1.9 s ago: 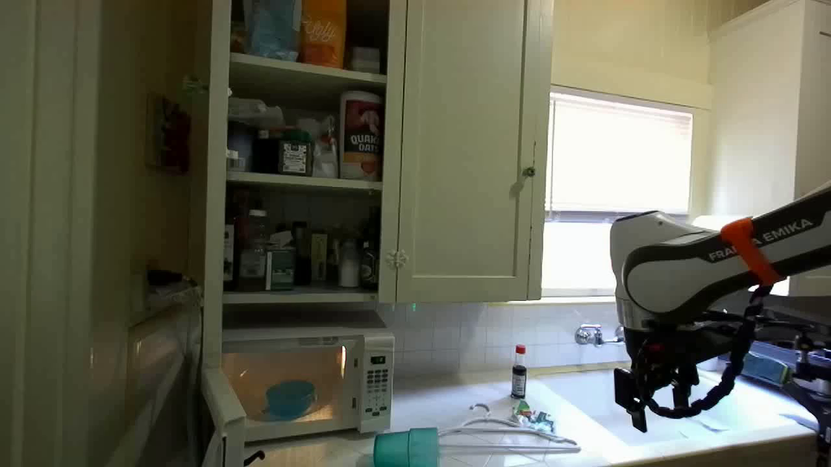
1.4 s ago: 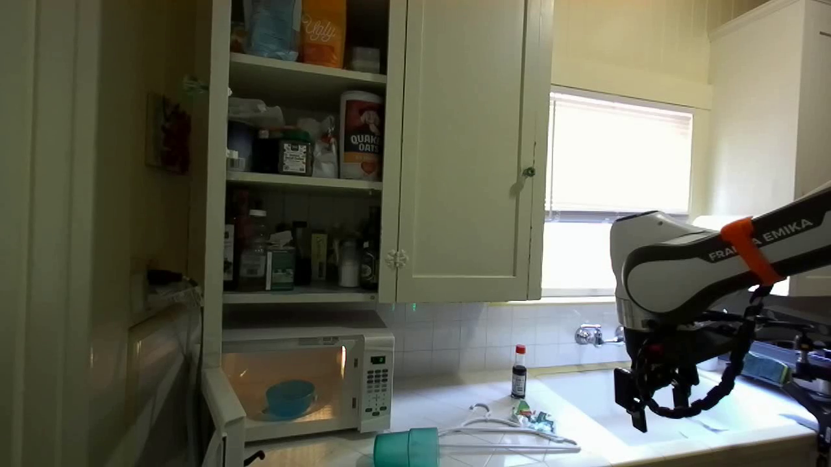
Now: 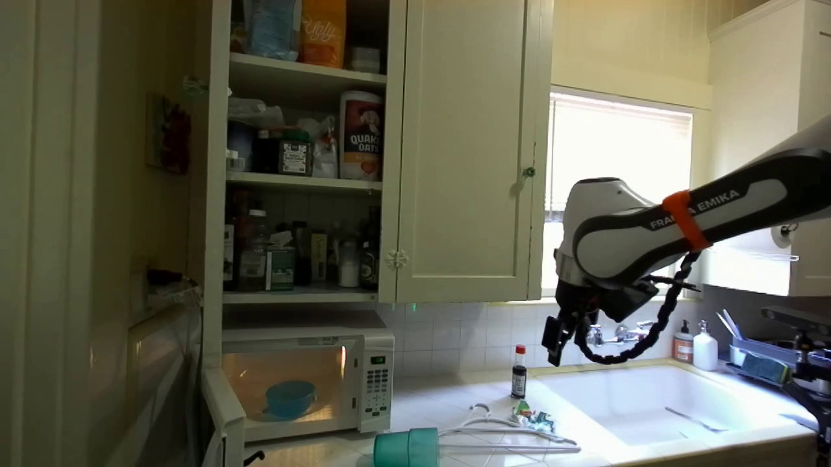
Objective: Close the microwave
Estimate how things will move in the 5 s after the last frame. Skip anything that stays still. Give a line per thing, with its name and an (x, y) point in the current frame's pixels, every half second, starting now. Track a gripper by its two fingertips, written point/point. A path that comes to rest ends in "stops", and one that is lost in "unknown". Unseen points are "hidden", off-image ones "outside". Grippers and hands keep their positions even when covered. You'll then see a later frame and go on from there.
white microwave door: (221, 438) (221, 438) (221, 438) (221, 438) (221, 438) (221, 438) (221, 438) (221, 438) (226, 436) (239, 431) (254, 426)
gripper: (579, 345)/(556, 363) (534, 341)/(518, 364) (535, 339)/(520, 362) (468, 347)/(449, 369) (358, 411)/(334, 450) (336, 412)/(310, 452) (315, 387)/(284, 423) (271, 411)/(234, 456) (269, 405)/(231, 449) (310, 397)/(275, 437) (341, 378)/(302, 411)

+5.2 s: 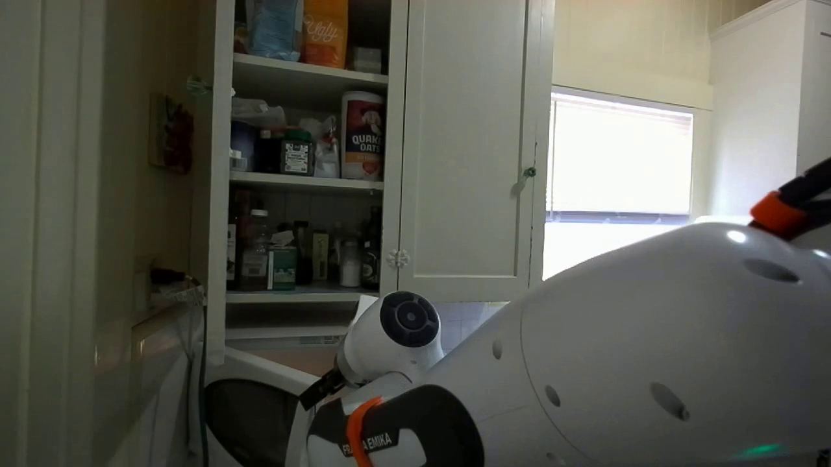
white microwave door: (260, 424) (271, 415) (266, 417) (258, 424) (264, 420) (267, 418) (267, 418) (268, 416) (270, 414) (272, 411) (276, 401)
gripper: (358, 366)/(320, 394) (400, 342)/(364, 362) (375, 355)/(337, 380) (352, 367)/(309, 395) (386, 370)/(343, 392) (422, 364)/(376, 379) (390, 358)/(342, 378) (360, 370)/(313, 395) (336, 384)/(295, 416) (327, 370)/(293, 403) (344, 359)/(313, 387)

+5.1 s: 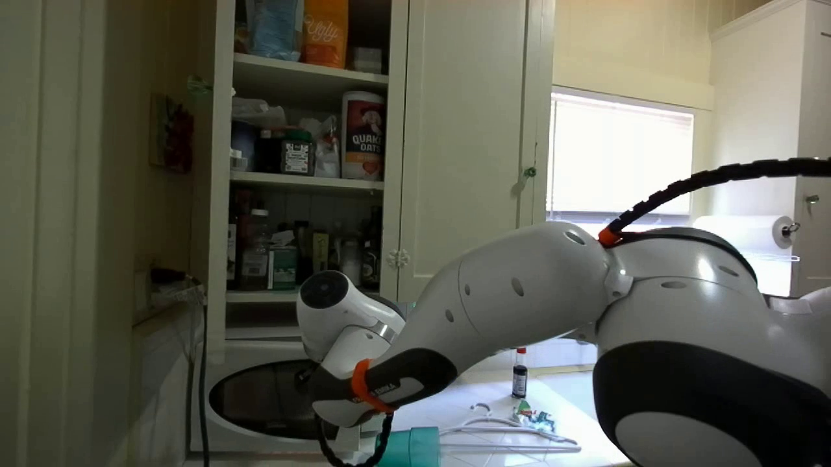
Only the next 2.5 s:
gripper: (346, 359)/(315, 387) (347, 360)/(316, 387) (358, 348)/(328, 367) (361, 347)/(330, 362) (339, 359)/(307, 379) (385, 362)/(351, 385)

